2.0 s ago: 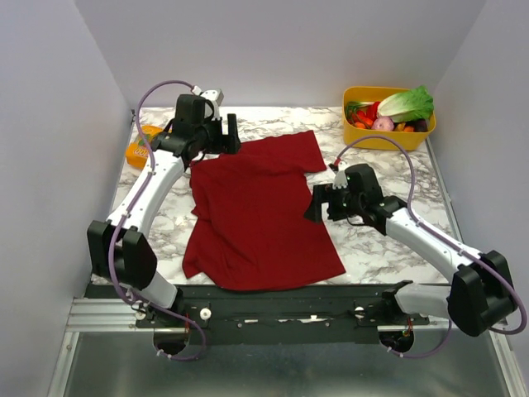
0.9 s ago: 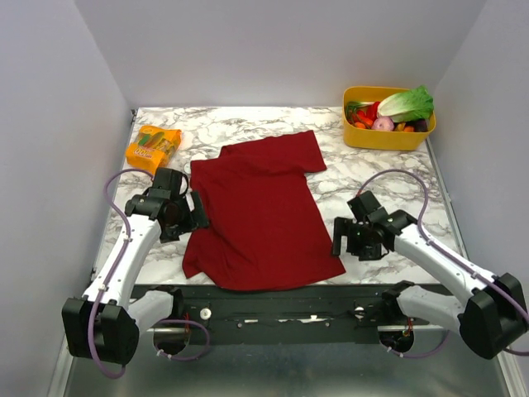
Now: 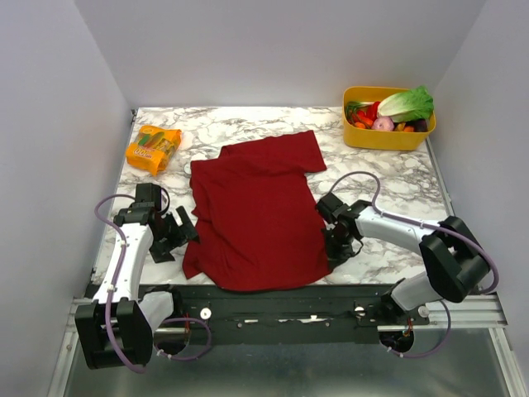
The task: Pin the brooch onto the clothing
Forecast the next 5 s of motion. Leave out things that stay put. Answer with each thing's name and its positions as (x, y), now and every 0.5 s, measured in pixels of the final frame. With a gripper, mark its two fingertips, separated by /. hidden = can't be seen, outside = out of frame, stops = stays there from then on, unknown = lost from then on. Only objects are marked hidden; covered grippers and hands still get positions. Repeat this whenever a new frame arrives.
red T-shirt: (259, 213) (254, 204) (254, 203) (255, 203) (255, 203) (255, 203) (257, 198) (260, 174) (253, 184) (246, 194) (275, 196)
robot's left gripper: (175, 257)/(199, 242) (177, 260)/(200, 247) (188, 267)/(209, 257) (198, 274)/(209, 268) (201, 280)/(211, 276) (202, 280)/(209, 276) (210, 249)/(210, 249) (209, 156)/(209, 156) (162, 103)/(162, 103) (118, 89)/(118, 89) (165, 71)/(165, 71)
robot's right gripper: (331, 266)/(331, 266) (327, 216)/(327, 216) (325, 215)/(325, 215) (324, 214)/(324, 214) (324, 212)/(324, 212) (324, 212)/(324, 212) (323, 213)/(323, 213) (327, 156)/(327, 156) (356, 117)/(356, 117) (390, 105)/(390, 105) (352, 79)/(352, 79)

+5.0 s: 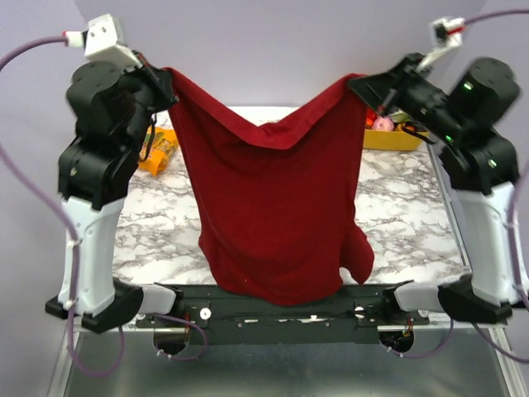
red T-shirt: (275, 196) (254, 99) (246, 102) (260, 178) (261, 189) (263, 196) (264, 199) (265, 203) (265, 204) stops
round grey-green brooch: hidden hidden hidden (222, 147) (222, 149) (225, 154) (227, 157) (228, 159) stops
robot's left gripper: (165, 71)/(165, 71) (142, 16)/(142, 16) (154, 86)/(154, 86) (184, 216)/(184, 216) (187, 248)/(187, 248) (186, 253)/(186, 253) (185, 253)/(185, 253) (187, 256)/(187, 256) (186, 257)/(186, 257) (174, 268)/(197, 250) (173, 253)/(197, 235)
robot's right gripper: (352, 79)/(352, 79) (354, 19)/(354, 19) (349, 96)/(349, 96) (338, 229)/(338, 229) (343, 251)/(343, 251) (345, 262)/(345, 262) (345, 271)/(345, 271) (346, 277)/(346, 277) (346, 279)/(346, 279) (337, 270)/(360, 278) (331, 245)/(353, 252)

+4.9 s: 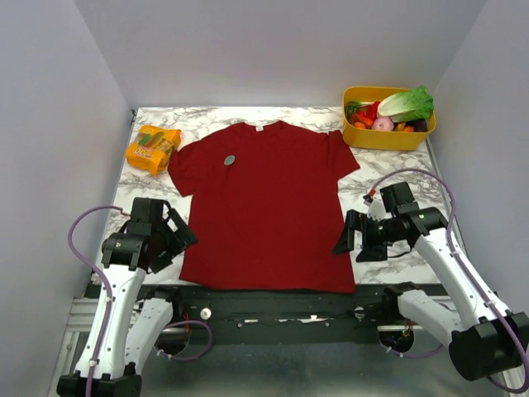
robot's left gripper: (172, 260)/(196, 241) (183, 208)/(206, 193) (195, 169)/(215, 157) (199, 160)/(199, 160) (196, 165)/(196, 165) (194, 168)/(194, 168) (190, 171)/(190, 171) (189, 173)/(189, 173) (188, 174)/(188, 174) (185, 176)/(185, 176) (178, 177)/(178, 177)
robot's right gripper: (333, 251)/(355, 259) (327, 198)/(351, 205) (323, 166)/(346, 171) (336, 158)/(342, 160) (338, 165)/(338, 165) (345, 165)/(345, 165) (342, 166)/(342, 166) (355, 171)/(355, 171) (369, 174)/(369, 174) (354, 167)/(354, 167) (353, 164)/(353, 164)

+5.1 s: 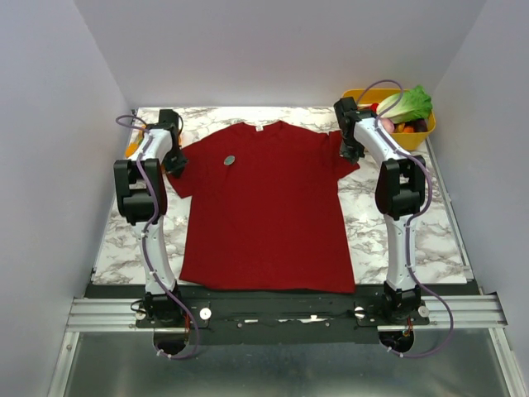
robot's left gripper: (176, 177)/(176, 177) (168, 172)/(168, 172) (167, 169)/(167, 169) (200, 137)/(200, 137) (270, 144)/(270, 144) (282, 196)/(282, 196) (252, 219)/(252, 219) (233, 238)/(233, 238) (221, 255)/(221, 255) (221, 261)/(221, 261) (218, 266)/(218, 266)
robot's right gripper: (353, 163)/(353, 163) (355, 162)/(355, 162) (356, 164)/(356, 164) (357, 158)/(357, 158) (356, 166)/(356, 166) (349, 180)/(349, 180) (332, 215)/(332, 215) (327, 235)/(327, 235) (328, 237)/(328, 237) stops

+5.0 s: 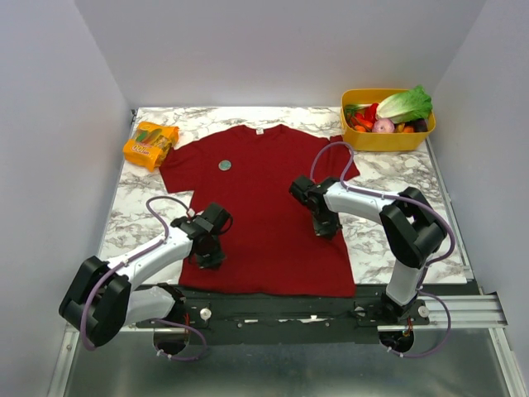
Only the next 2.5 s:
robot's left gripper: (218, 266)/(218, 266) (218, 263)/(218, 263) (226, 238)/(226, 238) (226, 220)/(227, 220) (202, 198)/(228, 194) (178, 184)/(208, 178)
robot's right gripper: (332, 237)/(332, 237) (342, 234)/(342, 234) (340, 223)/(340, 223) (341, 225)/(341, 225) (338, 198)/(338, 198) (348, 179)/(376, 171)

